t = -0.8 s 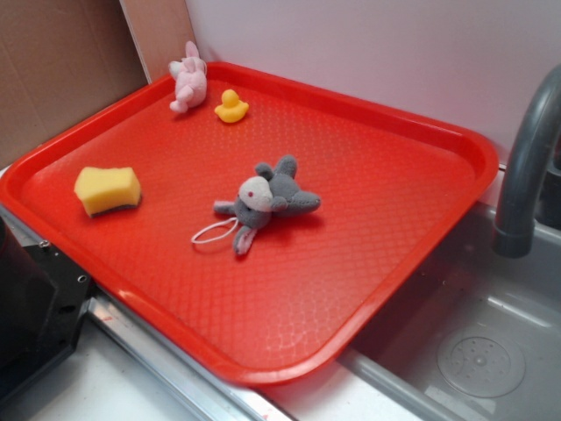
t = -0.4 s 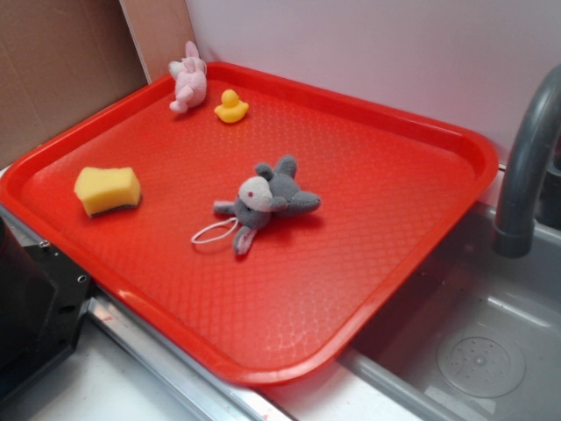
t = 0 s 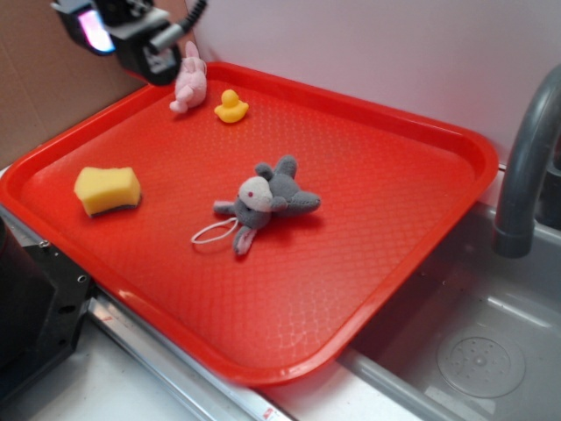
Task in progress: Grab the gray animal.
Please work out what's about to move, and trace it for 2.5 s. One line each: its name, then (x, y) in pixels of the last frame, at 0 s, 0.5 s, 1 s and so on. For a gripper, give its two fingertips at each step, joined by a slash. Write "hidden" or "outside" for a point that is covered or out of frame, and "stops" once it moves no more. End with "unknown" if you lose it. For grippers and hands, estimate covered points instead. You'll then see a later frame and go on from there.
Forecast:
gray plush bunny: (267, 201) (267, 201) (266, 200) (240, 178) (172, 87) (111, 3)
robot's right gripper: (128, 70)/(173, 94) (230, 133)/(274, 165) (251, 188)/(290, 223) (232, 201)/(260, 227) (176, 71)/(205, 91) outside

